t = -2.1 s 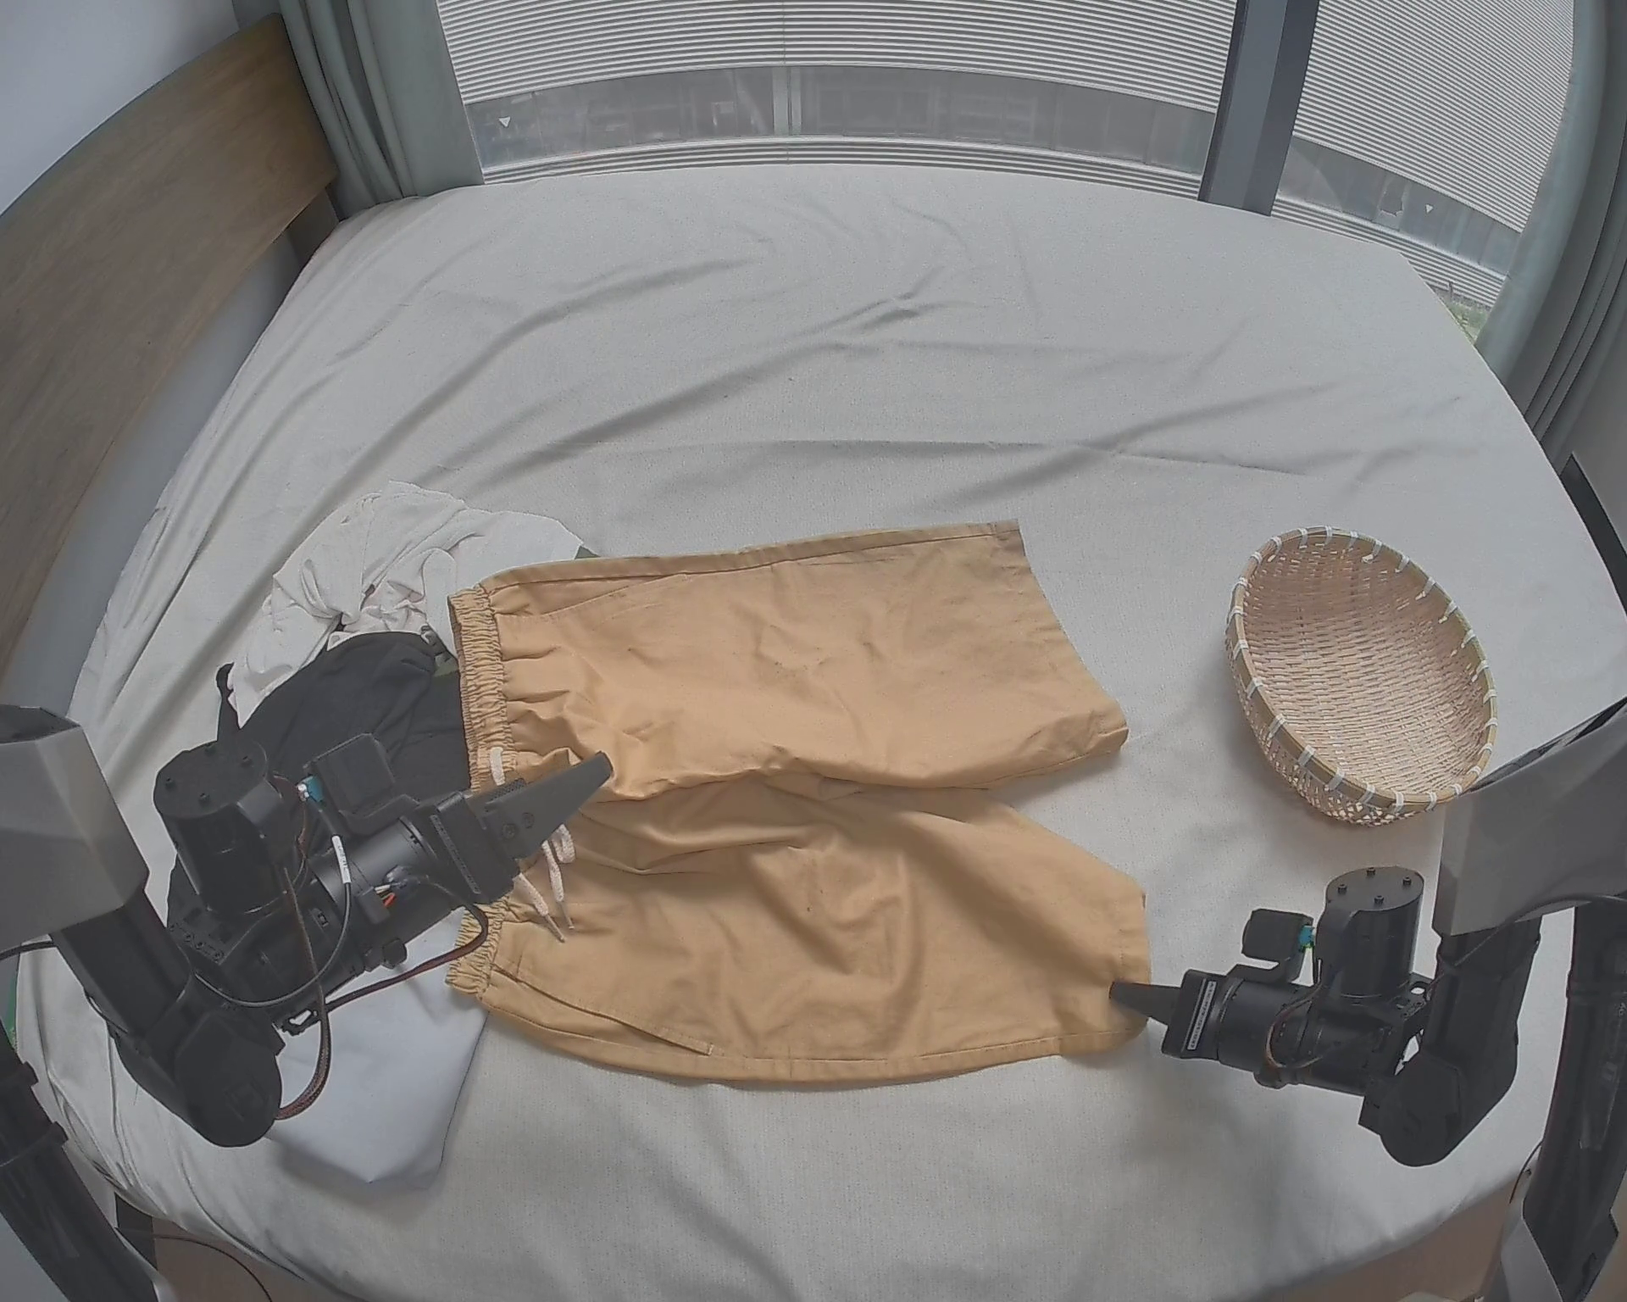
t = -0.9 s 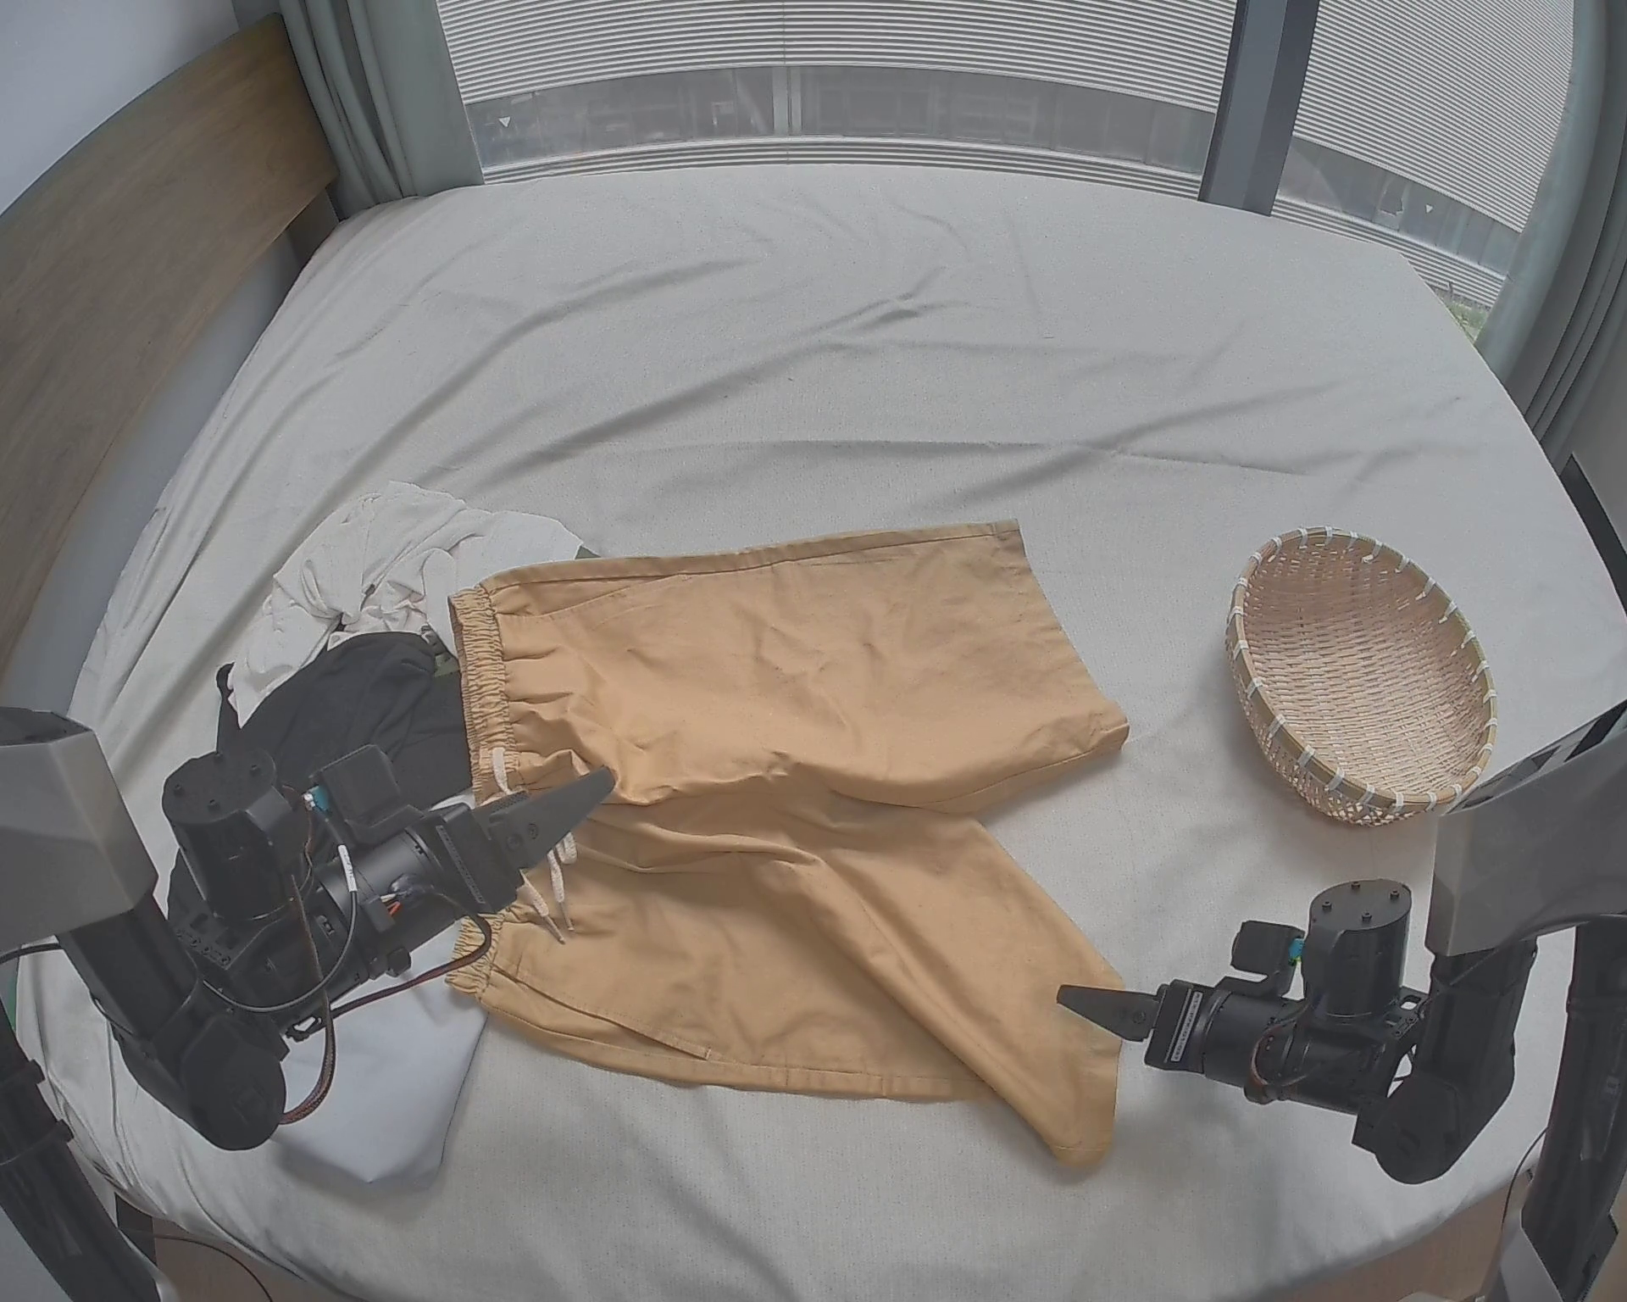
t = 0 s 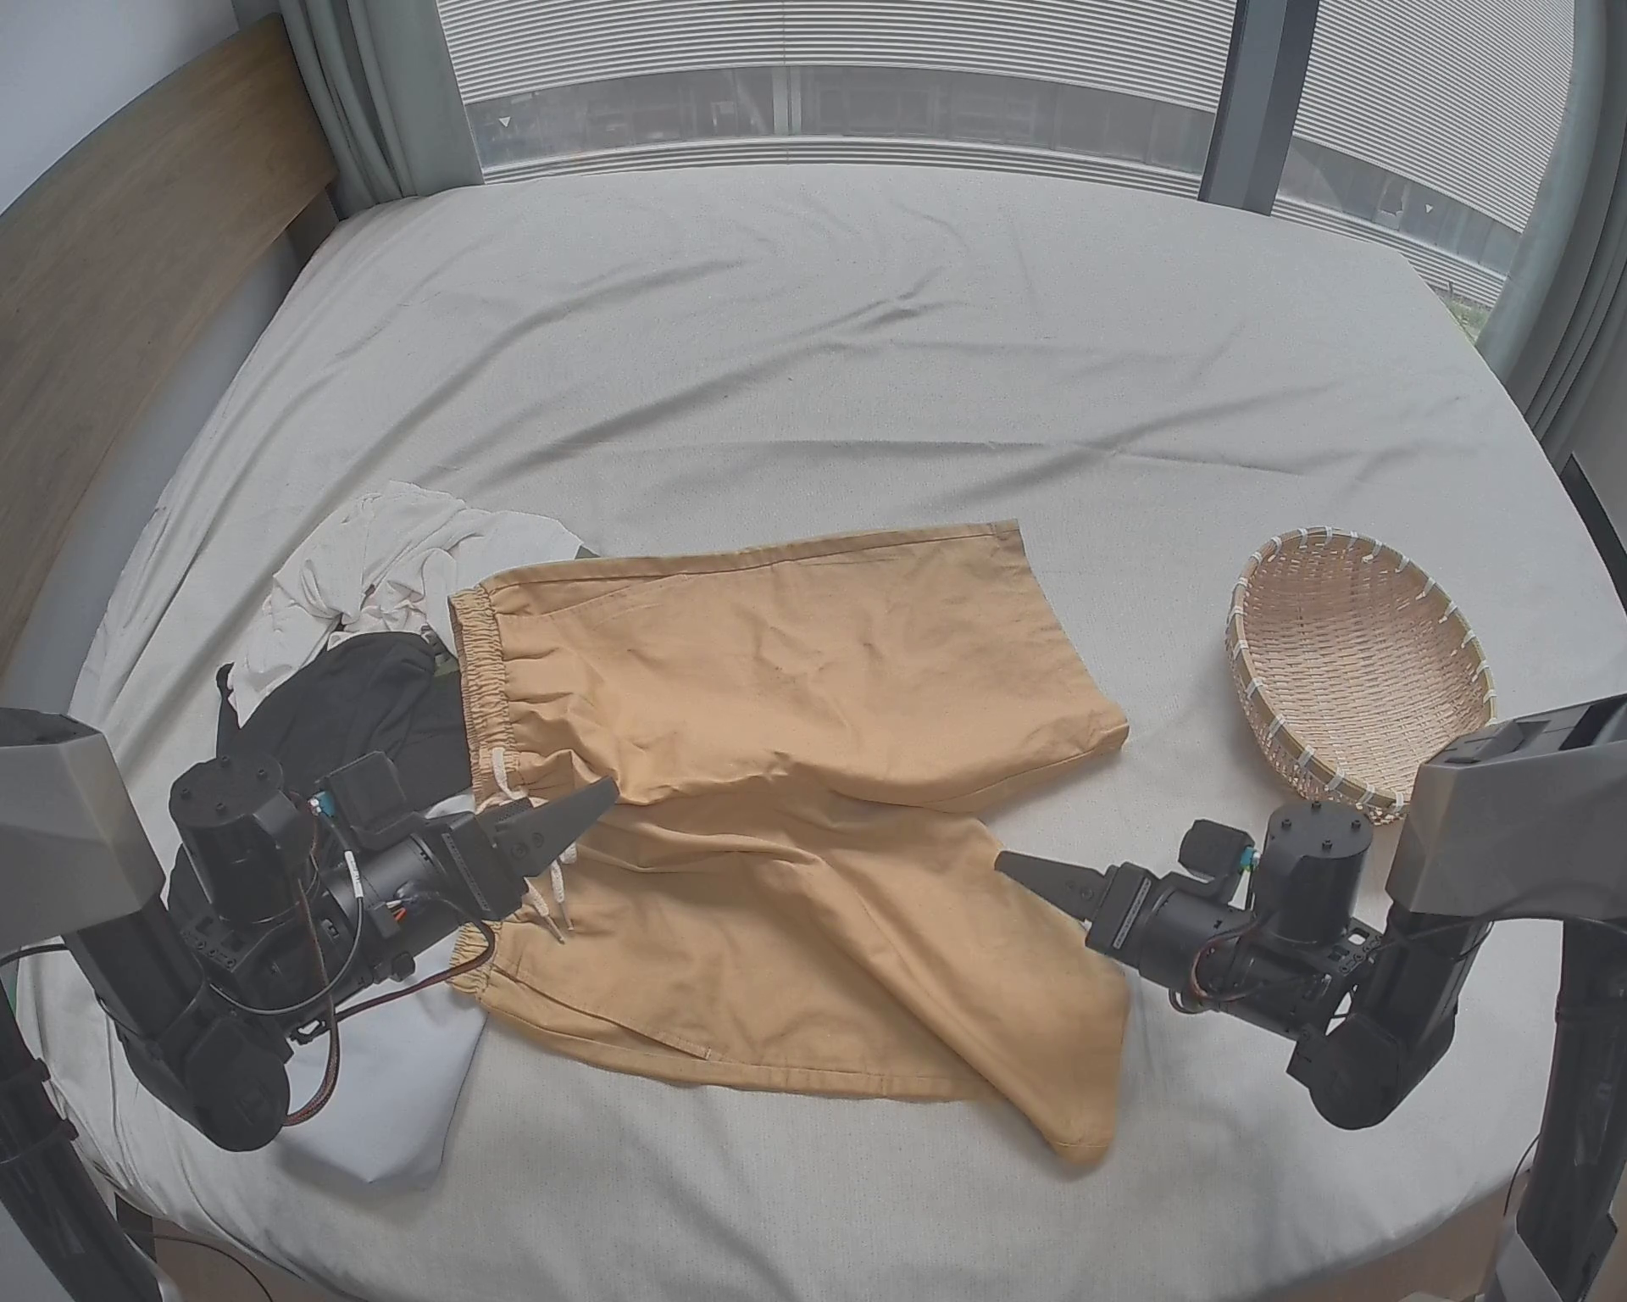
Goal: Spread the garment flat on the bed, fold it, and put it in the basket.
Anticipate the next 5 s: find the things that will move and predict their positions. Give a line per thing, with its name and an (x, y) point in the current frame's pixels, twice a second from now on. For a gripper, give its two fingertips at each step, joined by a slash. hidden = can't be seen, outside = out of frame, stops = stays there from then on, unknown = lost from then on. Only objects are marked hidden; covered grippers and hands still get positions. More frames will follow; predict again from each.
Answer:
robot's left gripper: (528, 802)/(609, 786) (530, 806)/(611, 791) (530, 808)/(611, 794) (529, 810)/(611, 796) (531, 813)/(613, 799) (532, 818)/(614, 804) (532, 819)/(614, 805) (532, 828)/(615, 815) (532, 838)/(615, 825) (532, 847)/(614, 834) (540, 849)/(623, 838)
robot's right gripper: (1006, 842)/(1069, 879) (1063, 826)/(1126, 866) (1062, 961)/(1134, 987) (996, 935)/(1067, 958) (976, 862)/(1042, 891) (1005, 857)/(1069, 891) (1032, 749)/(1089, 792) (1025, 814)/(1088, 843) (968, 1025)/(1042, 1025) (962, 1057)/(1040, 1057) (1013, 939)/(1084, 959)

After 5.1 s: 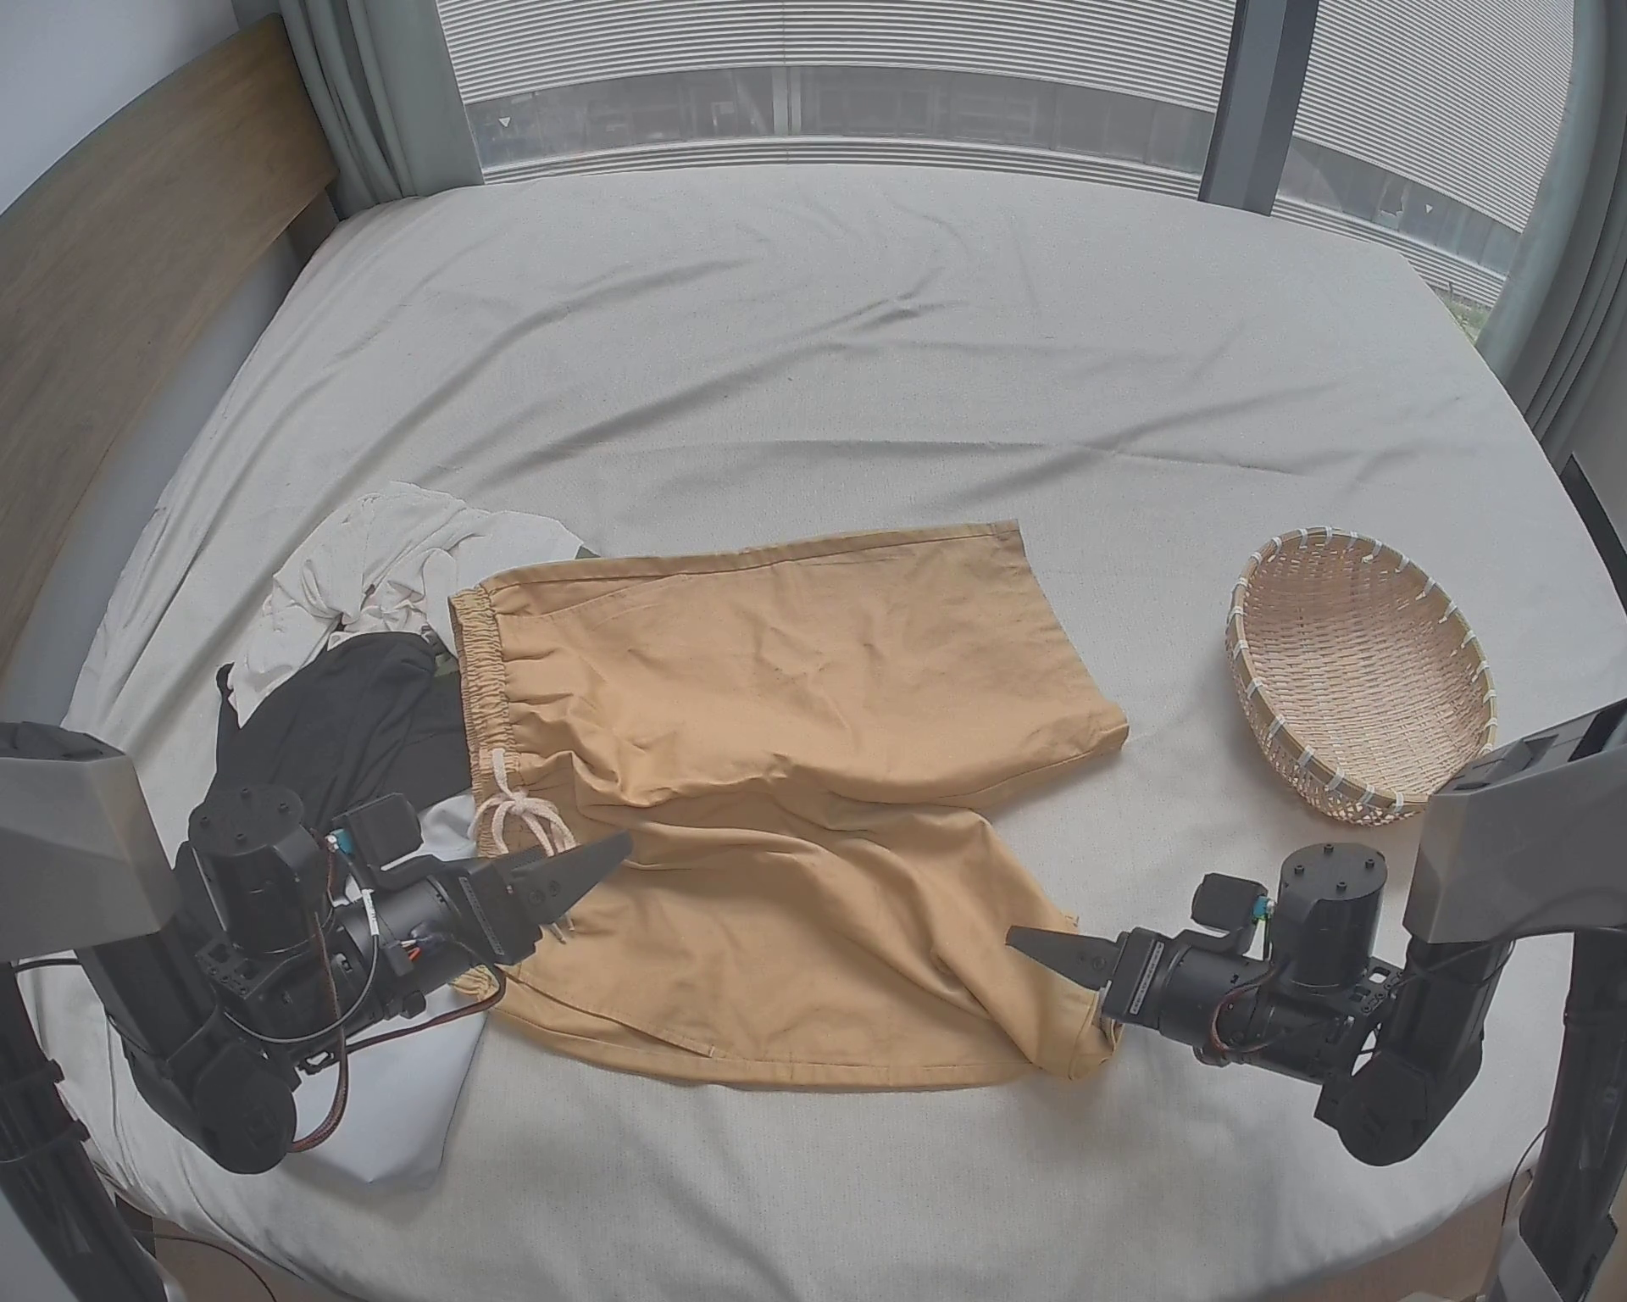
robot's right gripper: (1016, 923)/(1087, 948) (1021, 910)/(1082, 959) (1017, 849)/(1065, 920) (1047, 819)/(1089, 896) (1020, 866)/(1064, 948) (1037, 801)/(1070, 892) (1044, 816)/(1079, 908) (1022, 835)/(1054, 933) (1048, 774)/(1070, 879) (1067, 817)/(1068, 822) (1119, 776)/(1120, 780)

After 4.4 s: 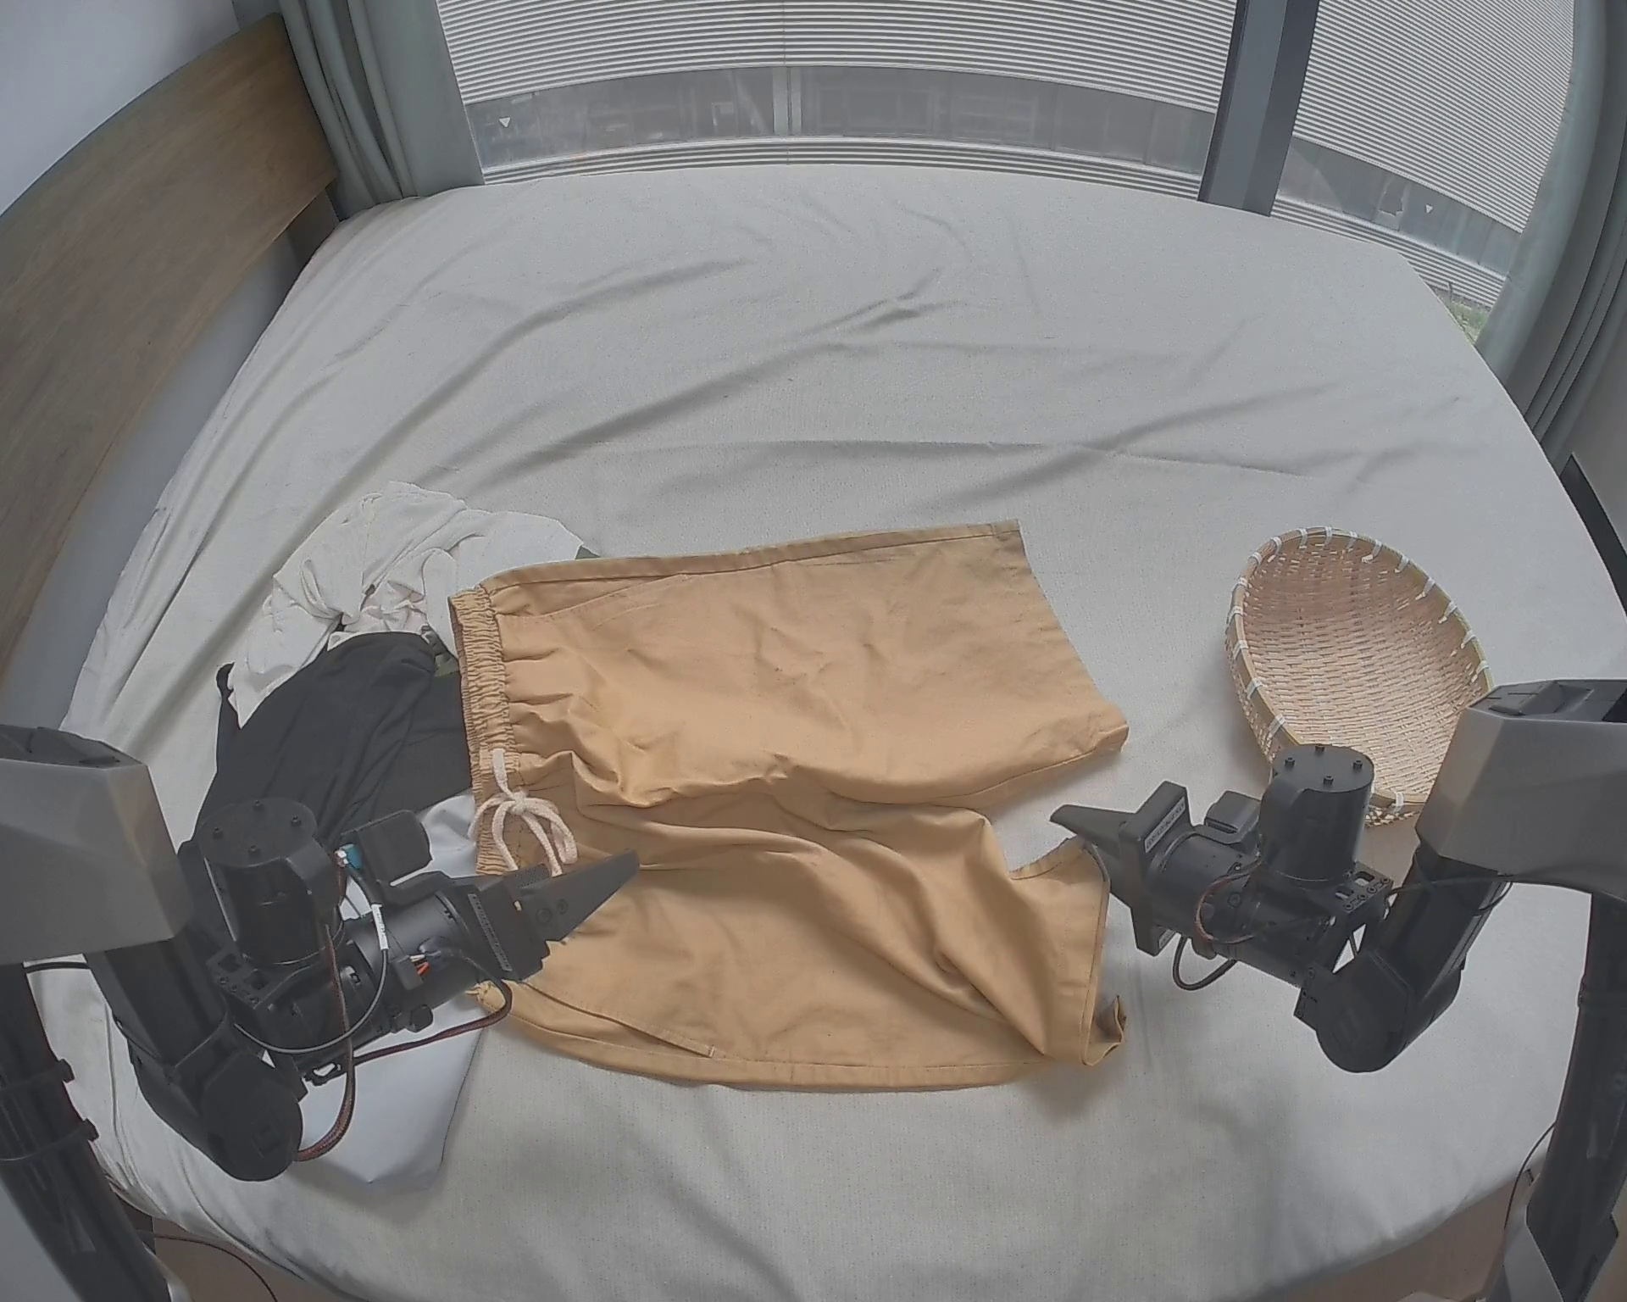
robot's left gripper: (545, 867)/(631, 859) (545, 871)/(631, 863) (547, 872)/(632, 864) (502, 893)/(584, 879) (453, 958)/(531, 950) (448, 963)/(527, 956) (446, 961)/(524, 953) (441, 978)/(518, 965) (452, 991)/(529, 975) (476, 970)/(517, 961) (490, 980)/(497, 979)
robot's right gripper: (1062, 815)/(1066, 831) (1107, 792)/(1108, 797) (1135, 696)/(1136, 700) (1126, 653)/(1163, 726) (1126, 831)/(1184, 882) (1077, 908)/(1141, 951) (1046, 944)/(1115, 978) (1096, 984)/(1166, 1016) (1119, 967)/(1187, 1002) (1121, 962)/(1190, 997) (1110, 1000)/(1183, 1034)

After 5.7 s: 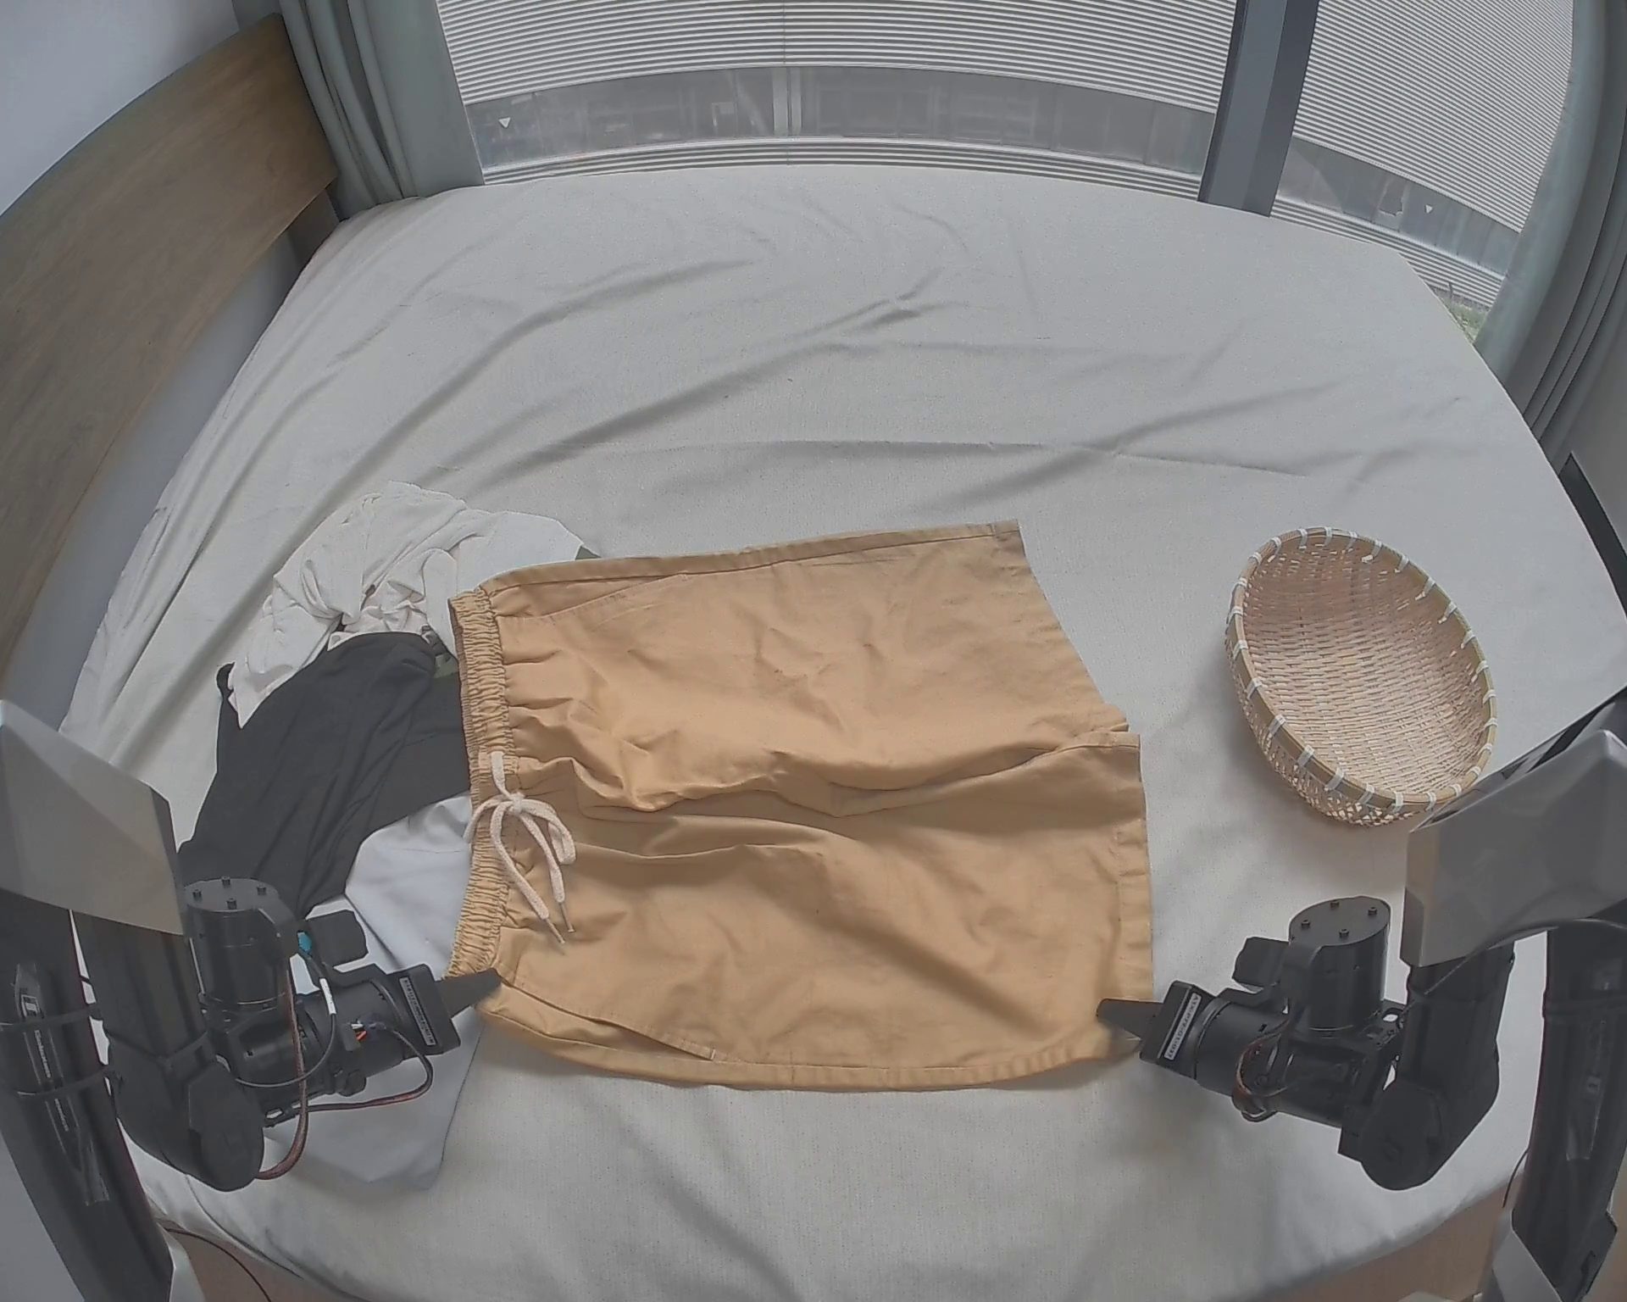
tan drawstring shorts: (796, 809) (801, 811) (811, 840) (812, 861) (806, 835) (803, 762) (800, 718) stops
robot's left gripper: (489, 979)/(495, 978) (488, 975)/(494, 973) (487, 1028)/(493, 1027) (482, 1092)/(489, 1093) (468, 986)/(474, 987) (443, 872)/(448, 871) (433, 780)/(438, 777) (428, 749)/(433, 745) (450, 734)/(455, 729) (459, 718)/(465, 714) (406, 731)/(468, 670)
robot's right gripper: (1109, 1002)/(1125, 1009) (1145, 1006)/(1150, 1008) (1169, 1057)/(1174, 1058) (1164, 1089)/(1169, 1089) (1167, 958)/(1172, 958) (1177, 693)/(1180, 695) (1158, 586)/(1161, 590) (1126, 540)/(1129, 544) (1104, 532)/(1108, 536) (1075, 524)/(1079, 527) (1057, 492)/(1123, 549)

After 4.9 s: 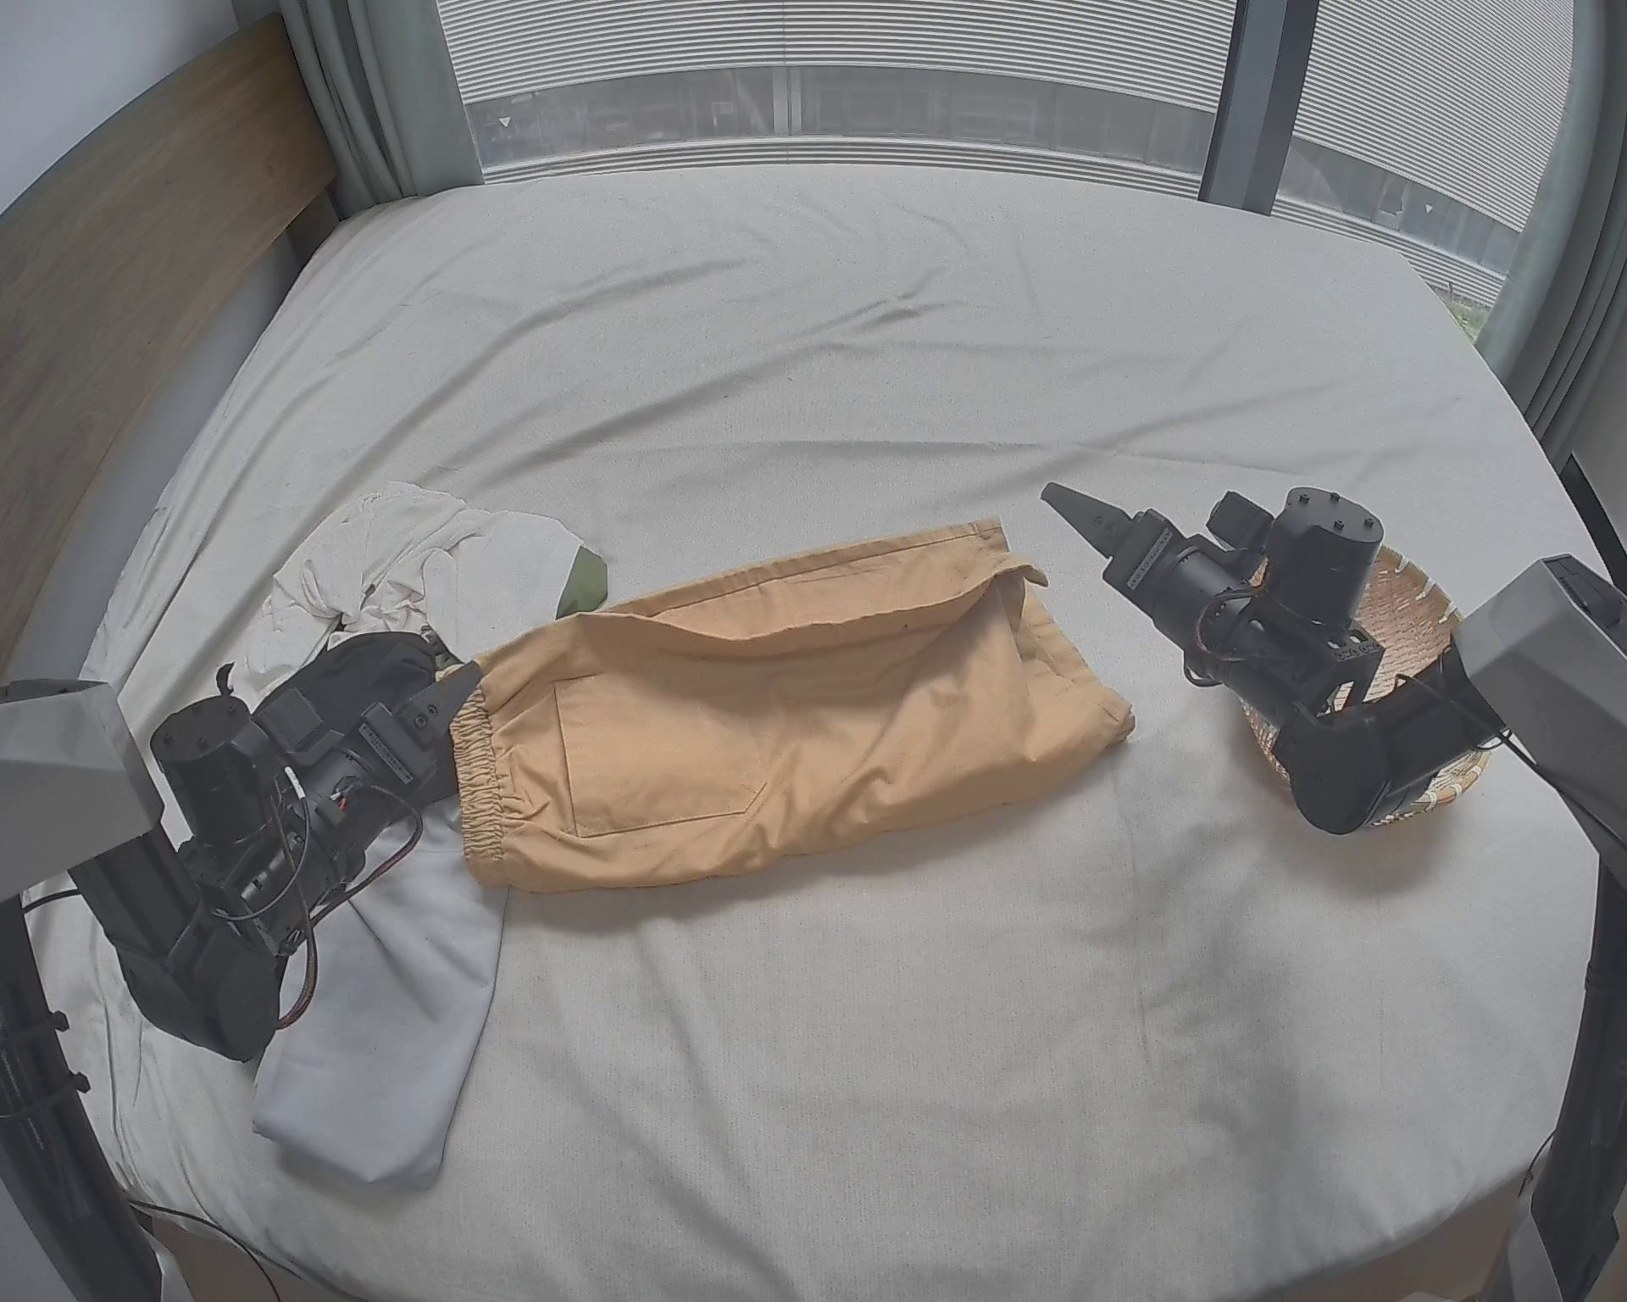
tan drawstring shorts: (788, 715) (788, 715) (788, 715) (788, 715) (788, 715) (787, 715) (798, 730) (832, 767) (871, 798) (887, 811) (887, 811)
robot's left gripper: (410, 729)/(471, 669) (418, 752)/(482, 693) (435, 772)/(502, 716) (451, 790)/(520, 736) (454, 796)/(524, 743) (452, 797)/(522, 744) (451, 802)/(521, 749) (452, 811)/(523, 759) (452, 824)/(524, 772) (466, 868)/(539, 819) (477, 874)/(552, 827)
robot's right gripper: (1053, 483)/(1117, 539) (1084, 564)/(1150, 619) (1046, 611)/(1119, 651) (1086, 700)/(1166, 747) (1046, 712)/(1118, 775) (1023, 650)/(1081, 725) (1072, 709)/(1075, 713) (1149, 812)/(1153, 814) (1183, 824)/(1221, 849) (1235, 812)/(1306, 861) (1178, 698)/(1249, 737)

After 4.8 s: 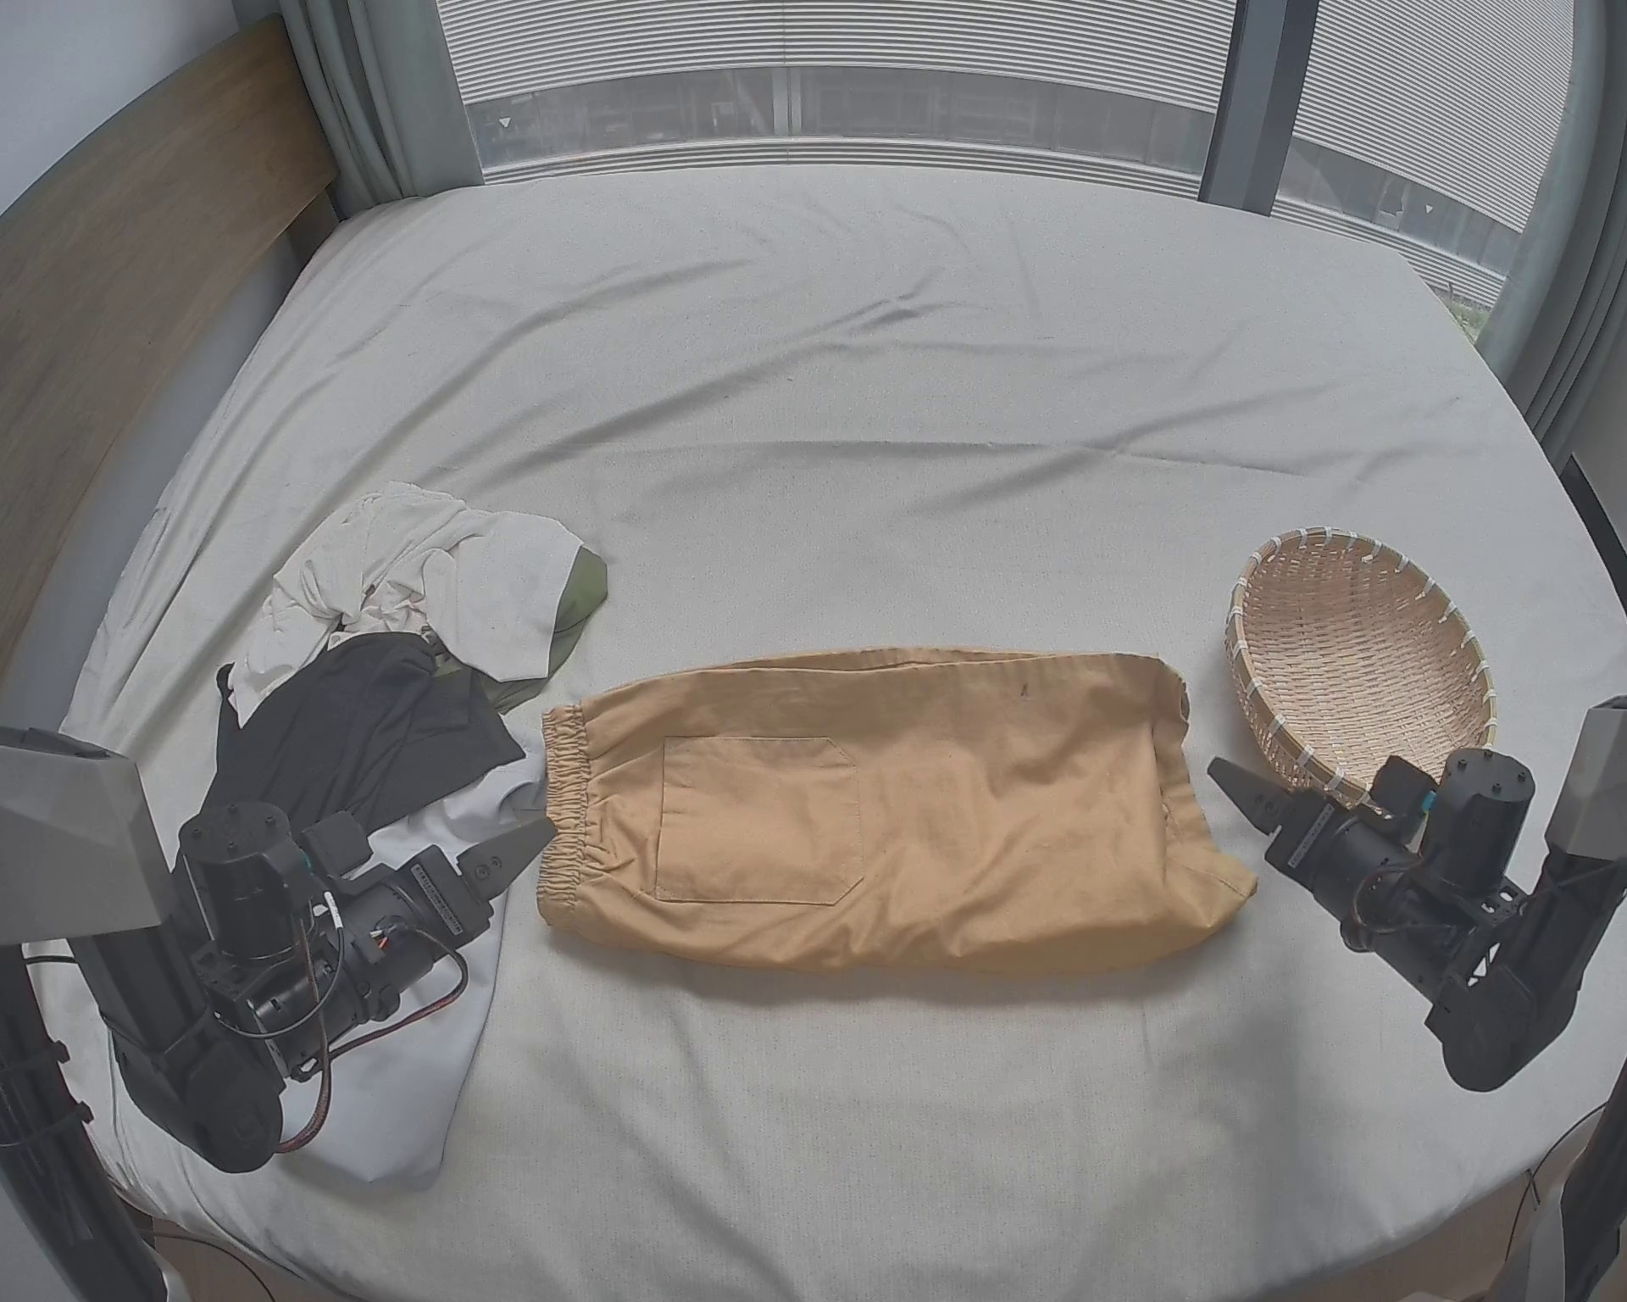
tan drawstring shorts: (887, 811) (887, 811) (889, 808) (891, 802) (892, 803) (892, 806) (892, 806) (892, 806) (882, 805) (852, 805) (780, 811)
robot's left gripper: (475, 874)/(550, 827) (478, 873)/(553, 825) (479, 874)/(553, 827) (479, 881)/(554, 834) (481, 891)/(556, 845) (489, 906)/(564, 860) (509, 908)/(585, 863) (562, 872)/(634, 828) (611, 818)/(620, 811) (530, 788)/(540, 781) (488, 781)/(498, 775)
robot's right gripper: (1214, 745)/(1281, 793) (1129, 671)/(1205, 702) (1161, 657)/(1165, 658) (1168, 618)/(1173, 619) (1125, 597)/(1209, 628) (1090, 675)/(1183, 694) (1118, 734)/(1210, 742) (1128, 729)/(1218, 736) (1134, 755)/(1224, 759) (1158, 784)/(1245, 794) (1161, 795)/(1247, 806)

